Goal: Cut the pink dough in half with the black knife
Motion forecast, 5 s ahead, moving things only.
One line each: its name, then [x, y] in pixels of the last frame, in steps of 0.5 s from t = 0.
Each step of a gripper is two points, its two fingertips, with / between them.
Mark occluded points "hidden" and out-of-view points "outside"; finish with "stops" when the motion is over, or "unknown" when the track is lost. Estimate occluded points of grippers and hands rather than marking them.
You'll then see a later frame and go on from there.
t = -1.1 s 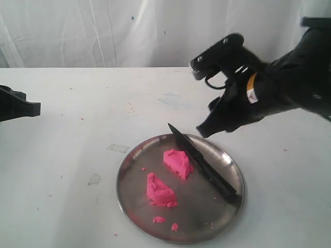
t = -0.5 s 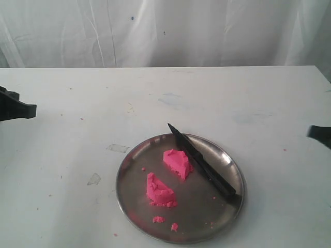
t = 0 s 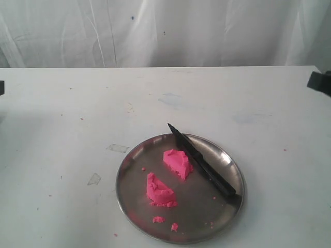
robot's right gripper: [327, 78]/outside outside outside outside outside outside outside stops

